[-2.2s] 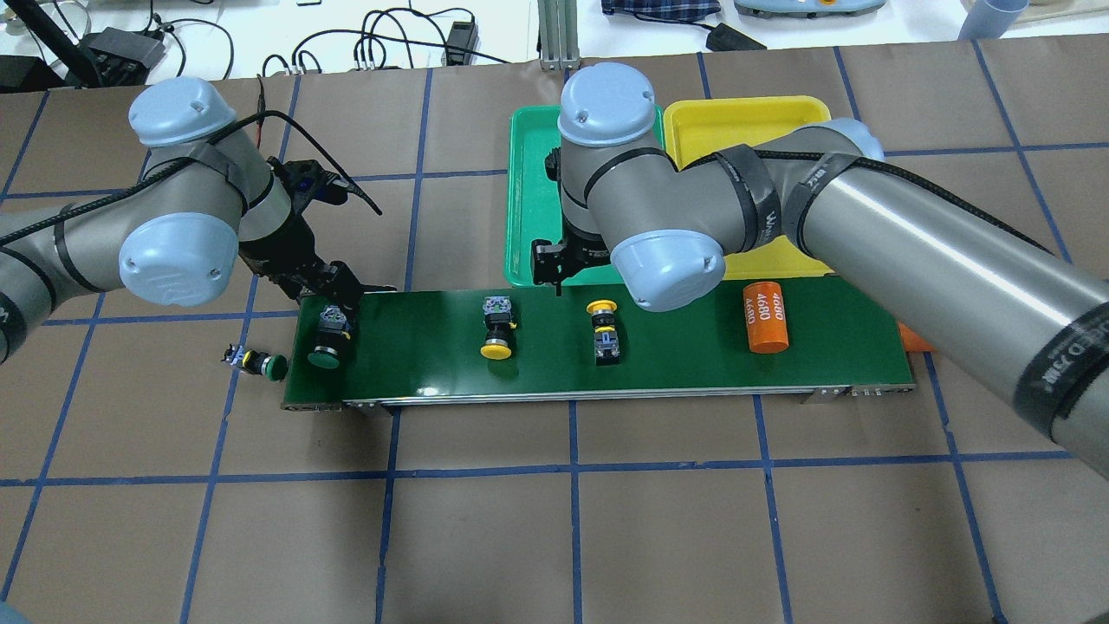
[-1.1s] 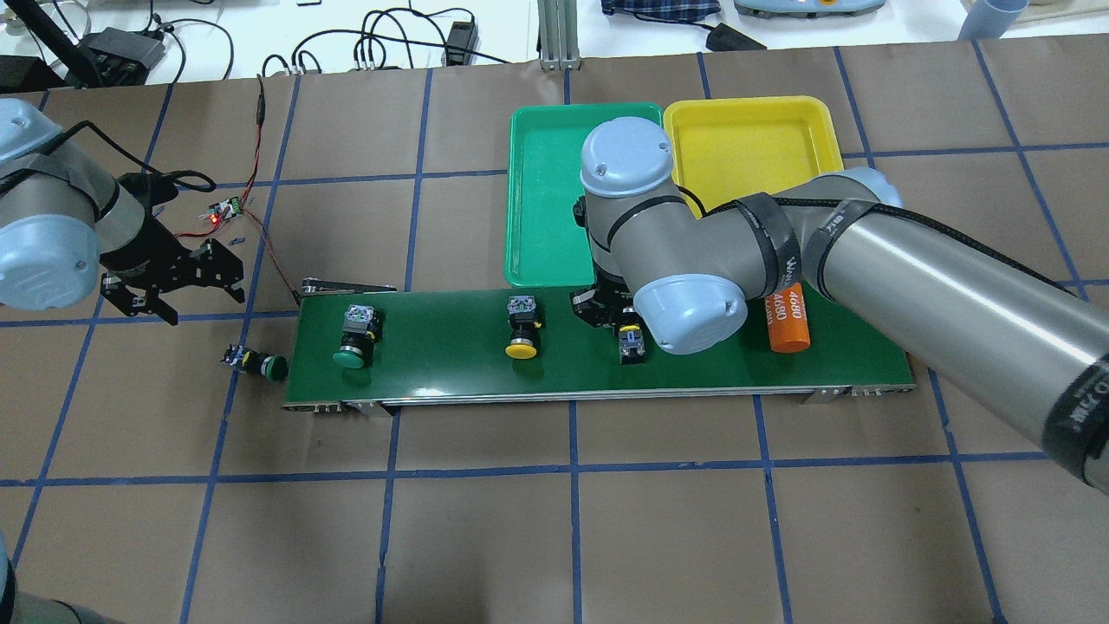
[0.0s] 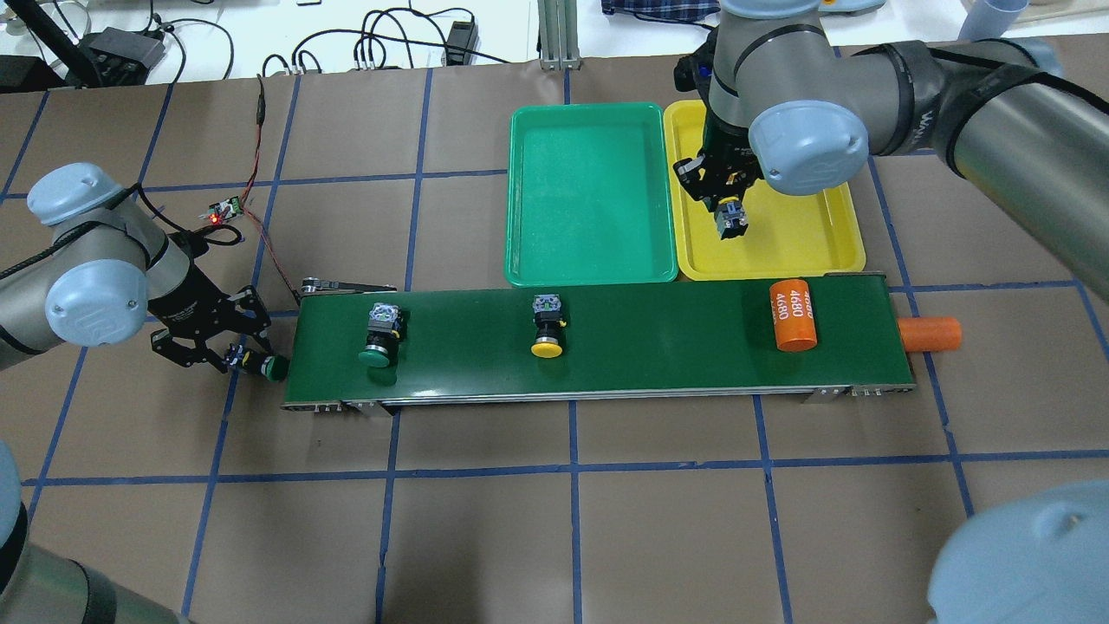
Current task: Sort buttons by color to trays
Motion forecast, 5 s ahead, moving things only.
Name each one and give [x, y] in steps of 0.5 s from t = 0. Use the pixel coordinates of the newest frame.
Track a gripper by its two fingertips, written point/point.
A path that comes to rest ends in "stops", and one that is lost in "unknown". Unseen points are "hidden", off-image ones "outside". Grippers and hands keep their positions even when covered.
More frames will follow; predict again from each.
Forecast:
green push button: [381, 336] [392, 335] [403, 335] [412, 335] [420, 335] [435, 335] [447, 335] [459, 334] [470, 333] [481, 333] [492, 332]
green push button: [255, 362] [239, 362] [190, 321] [218, 289] [265, 279] [297, 316] [311, 332] [323, 335] [335, 335] [347, 335] [358, 335]
yellow push button: [728, 208] [756, 199] [753, 209] [752, 211] [752, 211] hidden hidden hidden hidden hidden [752, 211]
yellow push button: [548, 326] [559, 326] [570, 326] [578, 326] [587, 324] [603, 324] [615, 324] [627, 323] [648, 306] [689, 256] [725, 212]
orange cylinder with white print: [792, 315] [792, 315] [792, 315] [792, 315] [793, 315] [798, 314] [806, 314] [818, 313] [831, 312] [843, 312] [854, 312]
robot's left gripper: [221, 371]/[271, 345] [227, 356]/[248, 347] [175, 304]/[199, 300] [223, 260]/[246, 258] [295, 267]/[315, 271] [309, 296]/[329, 302] [316, 305]/[335, 310] [310, 307]/[345, 315] [273, 269]/[330, 282] [228, 260]/[301, 262] [192, 274]/[275, 273]
robot's right gripper: [710, 207]/[733, 200] [743, 200]/[764, 193] [733, 201]/[771, 191] [685, 197]/[744, 187] [614, 225]/[674, 220] [600, 303]/[651, 299] [599, 321]/[654, 318] [600, 322]/[654, 318] [618, 303]/[649, 300] [642, 253]/[670, 247] [708, 202]/[734, 193]

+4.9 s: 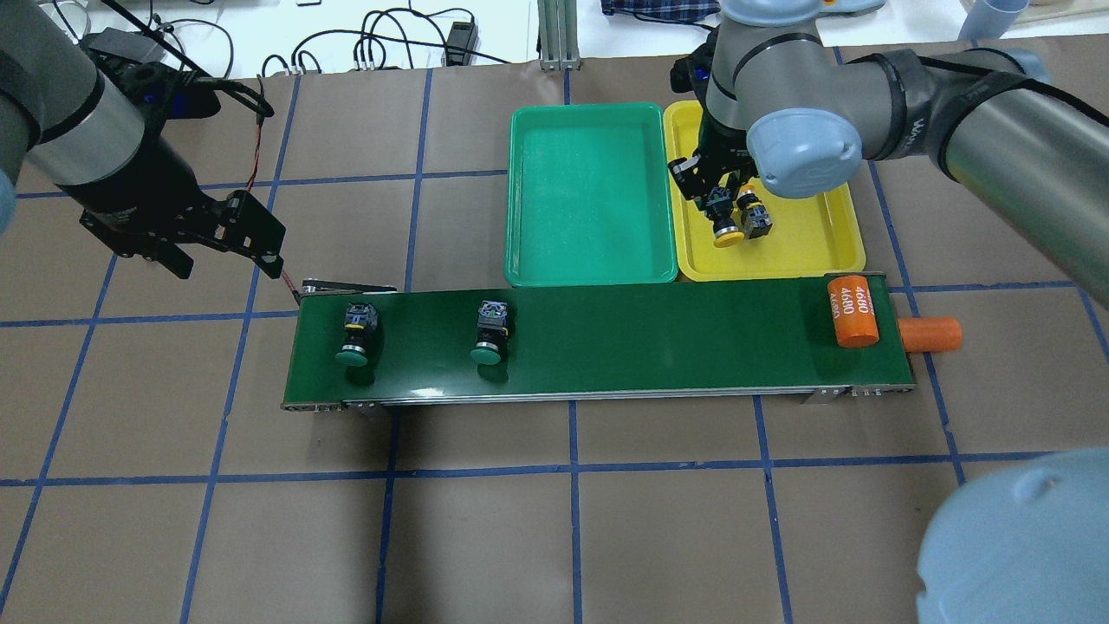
green push button: [490, 333] [499, 331] [510, 331] [521, 331] [535, 330] [548, 330] [561, 329] [572, 329] [574, 321] [596, 265] [623, 224]
green push button: [357, 335] [366, 334] [375, 333] [387, 333] [401, 332] [415, 331] [426, 331] [439, 331] [450, 331] [461, 331] [473, 331]
orange cylinder with white print: [853, 312] [861, 310] [871, 310] [883, 309] hidden hidden [989, 220] [993, 173] [997, 146] [999, 131] [1000, 125]
plain orange cylinder: [927, 335] [927, 335] [927, 335] [927, 335] [930, 343] [933, 355] [937, 369] [941, 380] stops
robot's left gripper: [196, 272]/[277, 271] [189, 279]/[273, 277] [220, 291]/[305, 287] stops
robot's right gripper: [699, 207]/[726, 199] [714, 189]/[738, 181] [702, 195]/[734, 187] [673, 183]/[726, 173] [615, 198]/[678, 192] [578, 248]/[639, 248] [543, 295]/[604, 298] [552, 332]/[607, 335] [561, 320]/[590, 322] [569, 270]/[598, 271] [619, 218]/[646, 217]

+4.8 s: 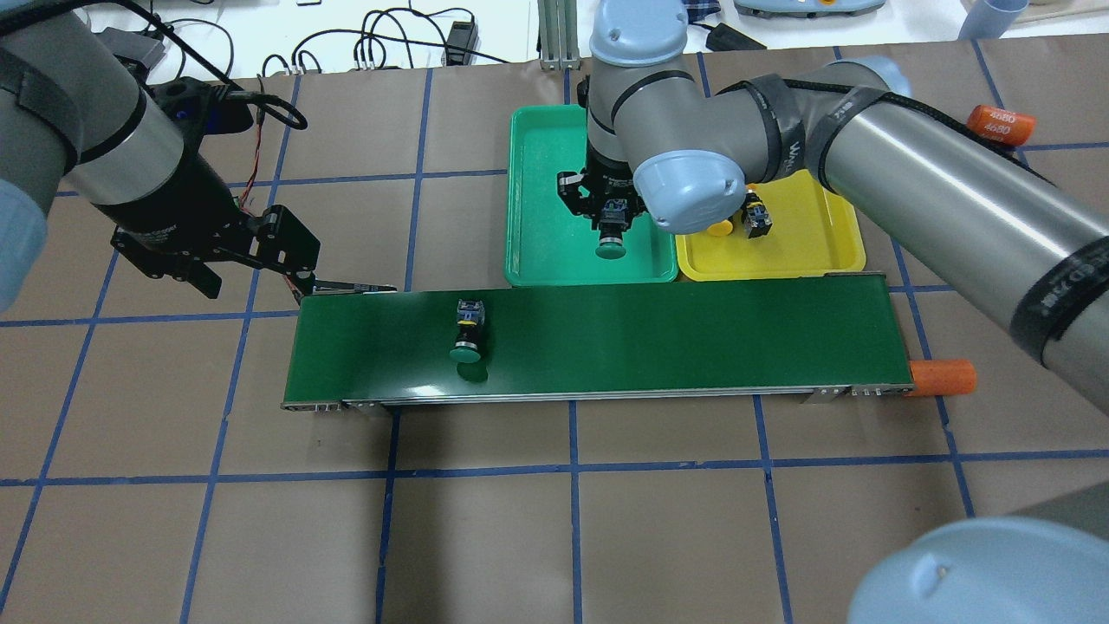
green push button: [612, 227] [638, 219] [647, 217] [645, 218] [644, 218] hidden hidden hidden hidden [643, 218] [643, 218]
green push button: [468, 331] [481, 330] [493, 329] [505, 329] [517, 329] [528, 329] [540, 329] [551, 315] [554, 282] [596, 219] [625, 191]
robot's right gripper: [597, 226]/[626, 226] [634, 212]/[659, 211] [616, 208]/[669, 206] [560, 217]/[622, 219] [501, 265]/[568, 270] [511, 328]/[575, 332] [515, 331]/[573, 335] [538, 319]/[563, 321] [542, 280]/[566, 282] [585, 208]/[608, 209] [627, 180]/[649, 180]

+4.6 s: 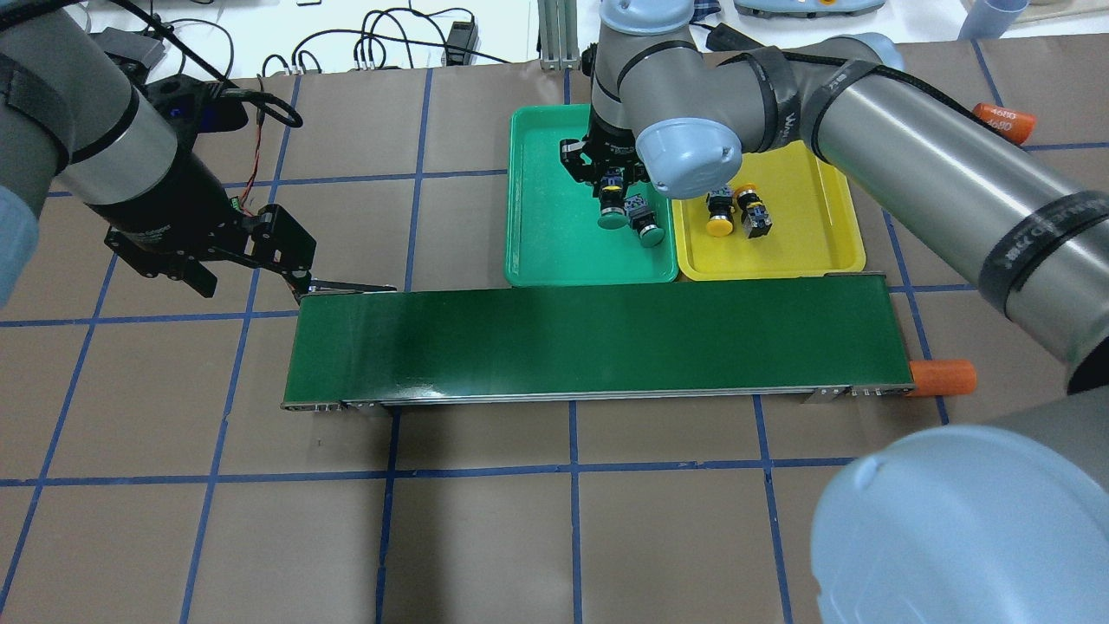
green push button: [612, 198] [630, 189] [648, 180] [635, 179] [615, 179] [594, 181] [574, 205] stops
robot's right gripper: [597, 194]/[620, 194] [634, 180]/[656, 180] [637, 178]/[658, 178] [638, 163]/[658, 162] [627, 154]/[648, 155] [584, 175]/[604, 178] [559, 179]/[597, 184] [552, 143]/[614, 150] [600, 149]/[675, 150] [667, 216]/[759, 217] [730, 271]/[833, 272]

